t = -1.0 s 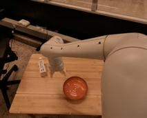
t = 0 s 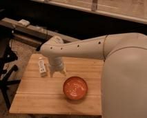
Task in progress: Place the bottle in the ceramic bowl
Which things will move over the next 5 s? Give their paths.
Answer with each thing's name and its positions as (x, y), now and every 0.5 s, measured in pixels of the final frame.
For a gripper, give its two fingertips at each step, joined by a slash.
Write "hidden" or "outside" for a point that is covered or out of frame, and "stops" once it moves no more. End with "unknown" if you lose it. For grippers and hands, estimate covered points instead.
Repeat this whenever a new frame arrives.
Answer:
small bottle with white label: (42, 67) (42, 67) (42, 67) (42, 67) (42, 67) (42, 67) (42, 67) (42, 67) hidden hidden (45, 64)
robot's right gripper: (52, 78)/(66, 76) (52, 78)/(66, 76) (52, 78)/(66, 76) (52, 78)/(66, 76) (46, 72)/(59, 70) (39, 69)/(51, 66) (36, 70)/(47, 66) (36, 70)/(47, 66) (39, 71)/(49, 67) (42, 70)/(46, 69) (45, 67)/(45, 66)

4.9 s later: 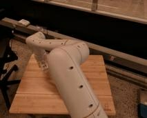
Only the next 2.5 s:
small bottle with white label: (43, 63) (53, 67) (65, 74) (74, 80) (76, 82) (75, 86)
robot's right gripper: (44, 67)/(45, 66) (53, 70)/(54, 70) (64, 75)/(65, 75) (71, 82)/(77, 80) (68, 85)/(83, 81) (67, 85)/(83, 81)

